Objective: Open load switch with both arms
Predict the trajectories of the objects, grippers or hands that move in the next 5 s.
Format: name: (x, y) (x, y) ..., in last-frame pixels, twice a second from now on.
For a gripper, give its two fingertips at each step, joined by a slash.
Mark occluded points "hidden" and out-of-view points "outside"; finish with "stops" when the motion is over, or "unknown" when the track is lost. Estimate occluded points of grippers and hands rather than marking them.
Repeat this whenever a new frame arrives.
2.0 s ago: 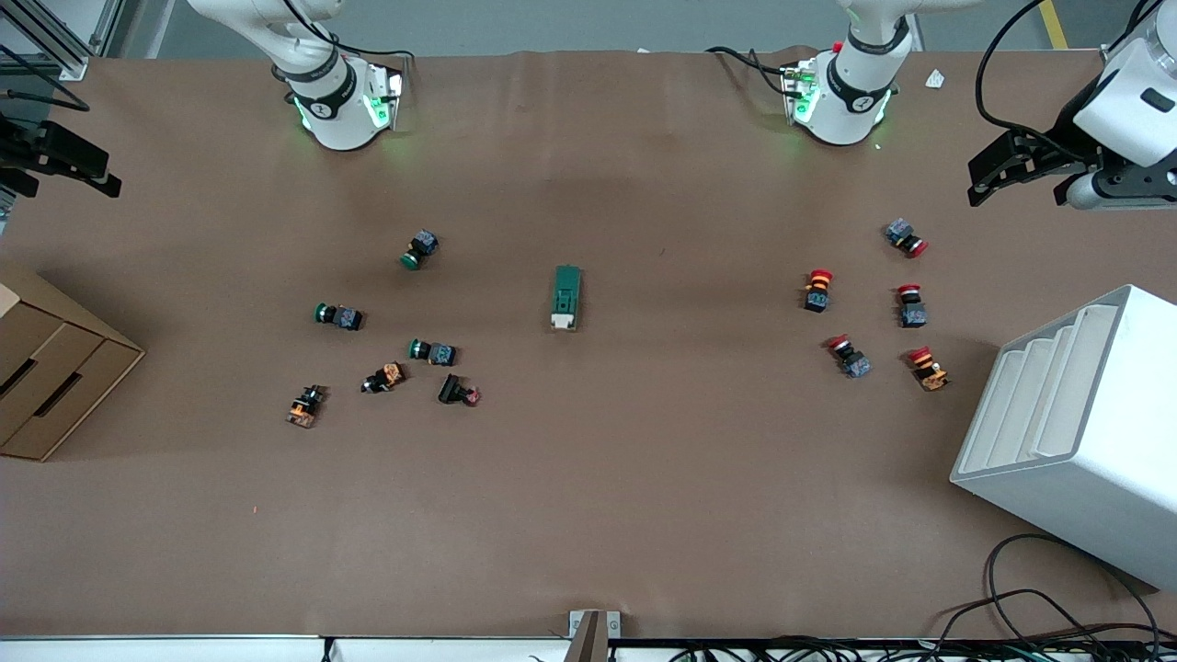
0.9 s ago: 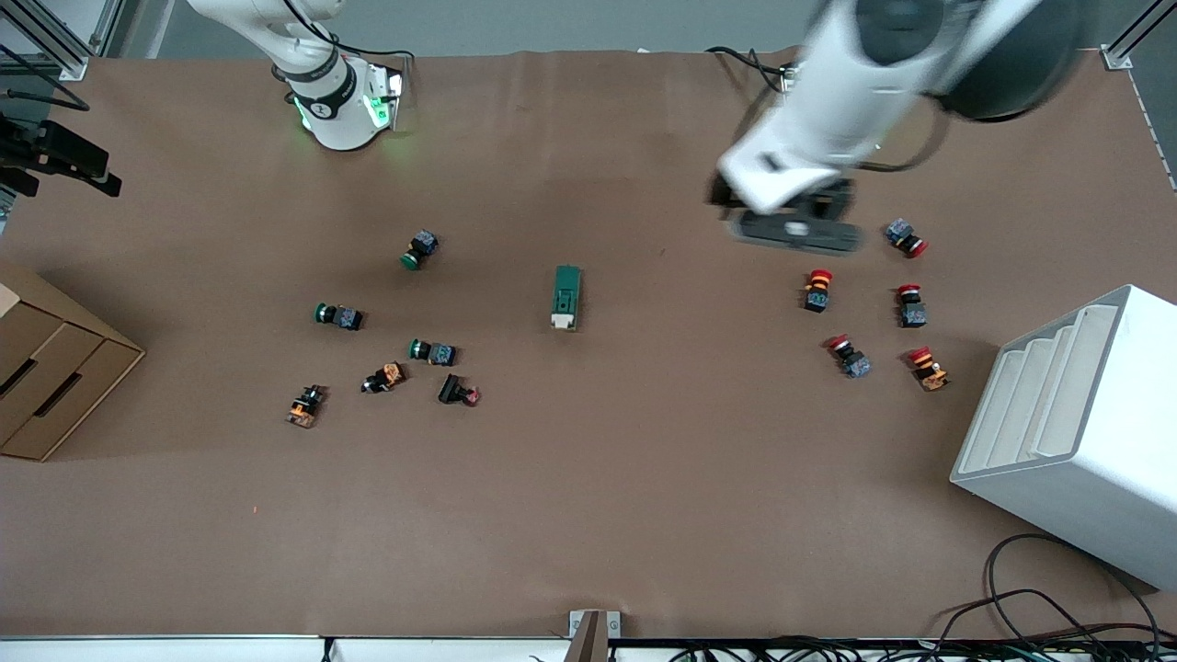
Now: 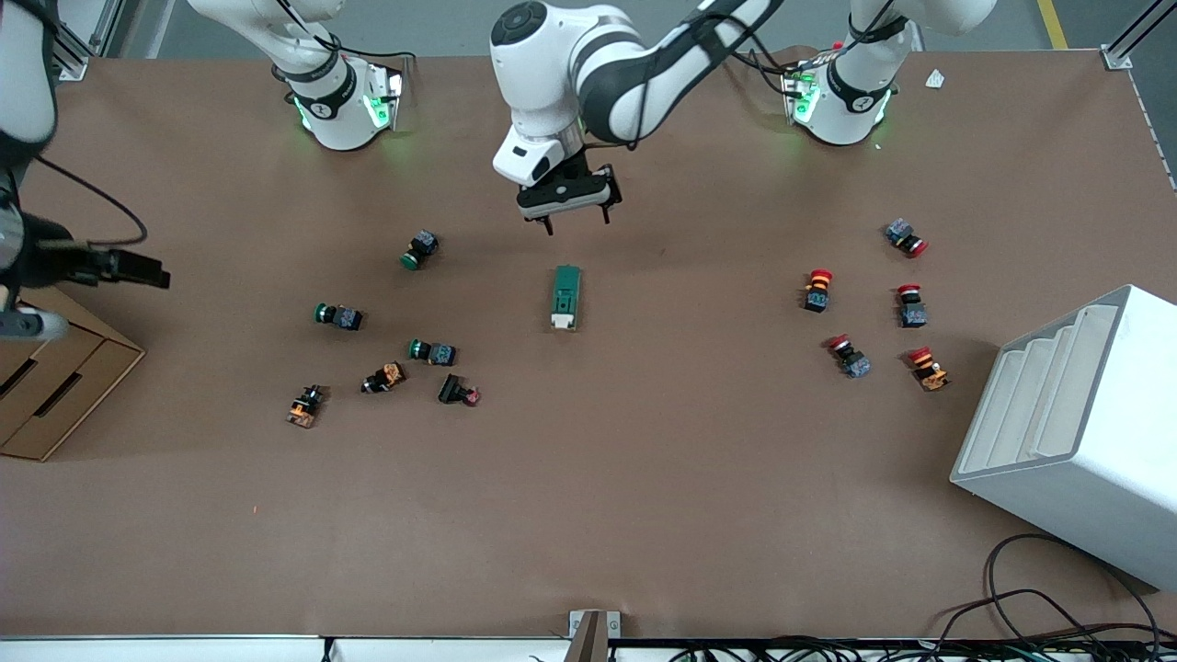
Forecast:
robot's left gripper: (553, 230)/(605, 219) (545, 250)/(591, 238) (544, 266)/(587, 258) (547, 276)/(590, 273) stops
robot's right gripper: (98, 278)/(164, 279) (177, 288)/(237, 309) (359, 301)/(398, 343) (483, 311)/(501, 360) (534, 312)/(542, 361) (553, 297)/(559, 344) (550, 273)/(557, 320) (553, 259)/(562, 306) (556, 239)/(565, 286) (556, 230)/(566, 276) (556, 229)/(565, 274)

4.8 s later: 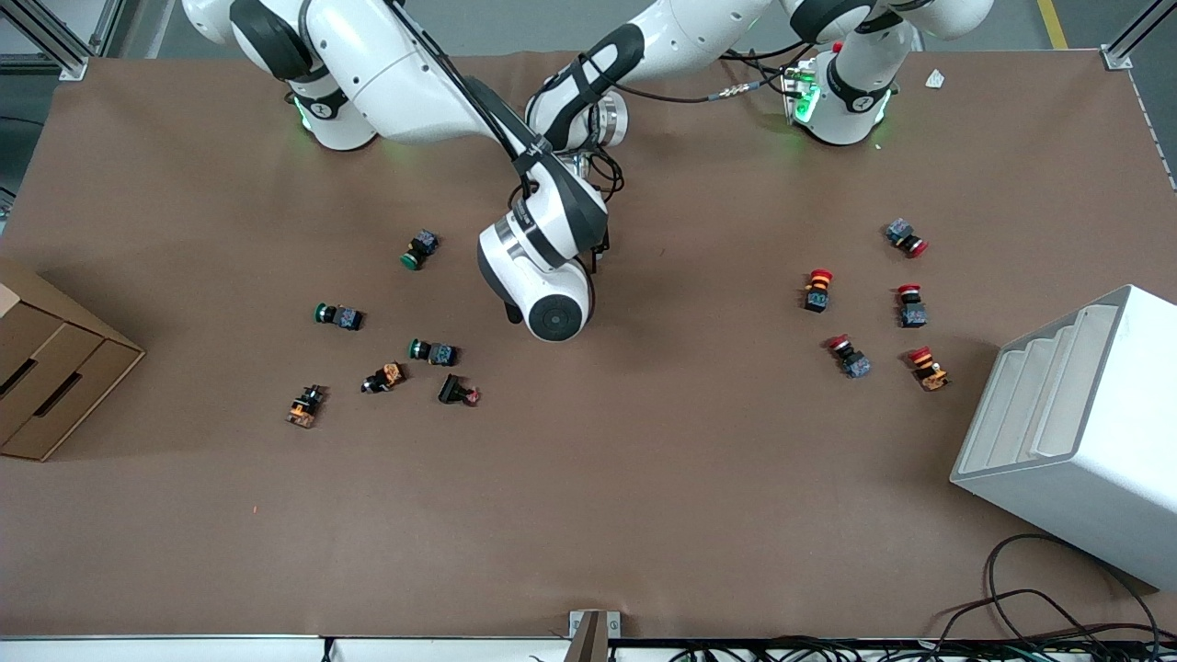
robot's left gripper: (551, 273)/(593, 272) (551, 273)/(593, 272) (552, 272)/(594, 271) (554, 269)/(597, 263) (528, 263)/(573, 252) (526, 258)/(574, 241) (563, 265)/(615, 239) (676, 343)/(732, 310) (773, 372)/(835, 344) (867, 349)/(940, 334) (957, 278)/(1036, 270)
robot's right gripper: (556, 229)/(566, 274) (551, 234)/(564, 278) (479, 292)/(511, 331) (372, 340)/(423, 367) (201, 368)/(262, 374) (110, 352)/(177, 352) (84, 336)/(157, 336) (94, 314)/(164, 312) (77, 287)/(150, 284) (71, 269)/(145, 266) (56, 249)/(133, 248)

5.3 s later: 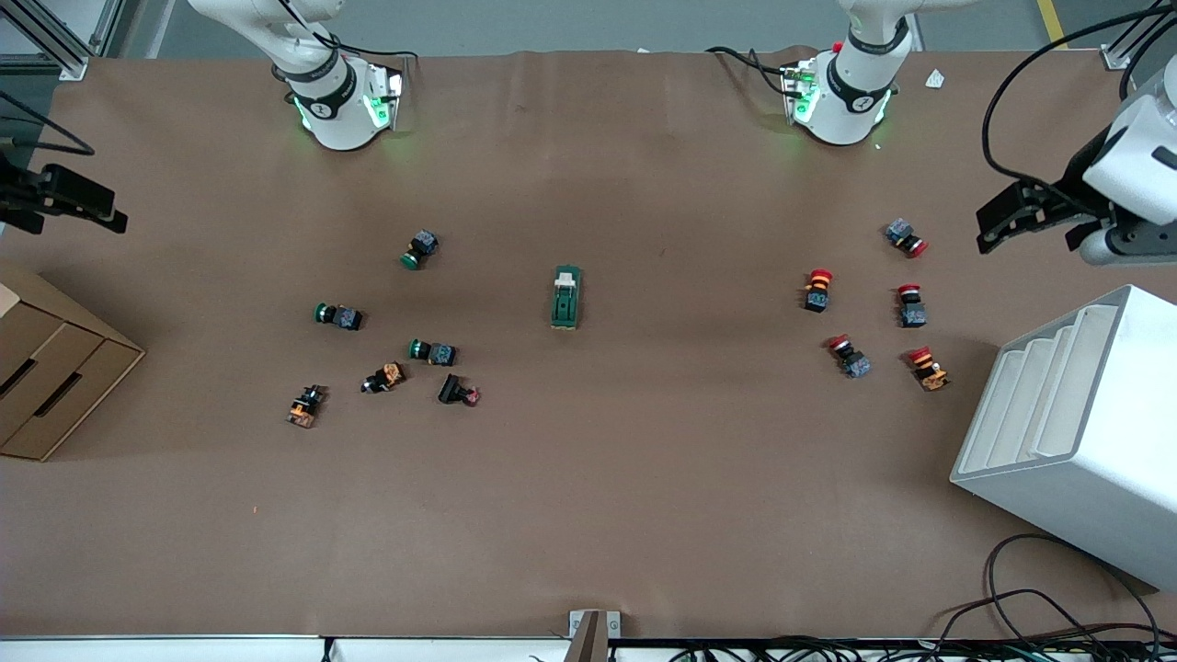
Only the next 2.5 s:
robot's left gripper: (983, 247)/(1066, 244) (987, 196)/(1067, 199) (974, 178)/(1054, 183) (978, 190)/(1057, 195) (973, 191)/(1052, 196) unknown
robot's right gripper: (45, 226)/(123, 225) (57, 203)/(133, 202) (45, 193)/(124, 193) stops

